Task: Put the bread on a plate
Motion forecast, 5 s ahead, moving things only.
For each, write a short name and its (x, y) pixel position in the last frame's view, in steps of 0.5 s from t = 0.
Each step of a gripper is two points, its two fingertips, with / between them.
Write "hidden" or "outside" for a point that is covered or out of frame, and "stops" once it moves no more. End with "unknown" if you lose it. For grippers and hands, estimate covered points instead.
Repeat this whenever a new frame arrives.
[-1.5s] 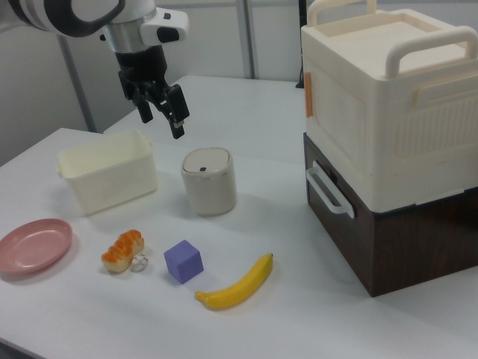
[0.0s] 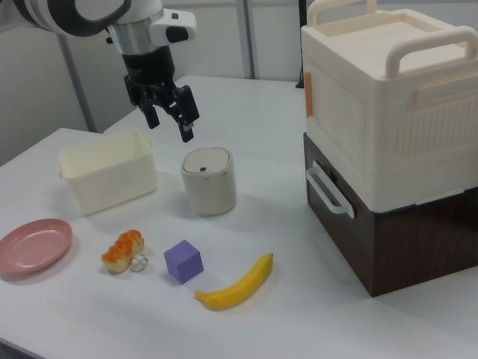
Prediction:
orange-topped bread roll: (123, 251) (123, 251) (123, 251) (123, 251) (123, 251) (123, 251) (123, 251) (123, 251) (123, 251) (112, 244) (98, 236)
black two-finger gripper: (155, 126)/(188, 140) (155, 126)/(187, 140) (153, 128)/(186, 142) (145, 139)/(181, 150) (128, 151)/(162, 159) (118, 175)/(151, 178) (114, 209)/(146, 206) (111, 233)/(143, 226) (111, 241)/(141, 234) (102, 236)/(127, 232) (91, 228)/(109, 226)

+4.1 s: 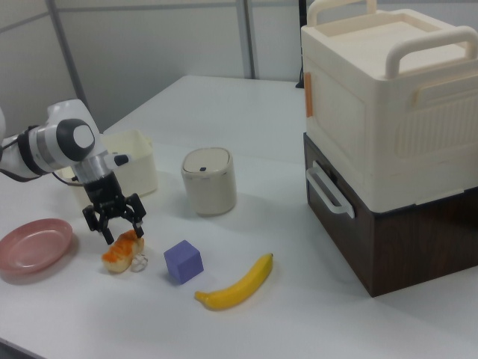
orange-topped bread roll: (123, 251) (109, 242) (94, 234) (79, 227) (59, 231) (38, 235) (40, 236) (42, 237) stops
black two-finger gripper: (111, 242)/(140, 236) (100, 234)/(122, 230) (88, 227)/(104, 225) (76, 220)/(86, 221) (54, 224)/(65, 225) (33, 227)/(45, 230) (56, 201)/(73, 204) (79, 175)/(101, 178) (102, 149)/(128, 152) (120, 135)/(146, 145) (138, 120)/(163, 137)

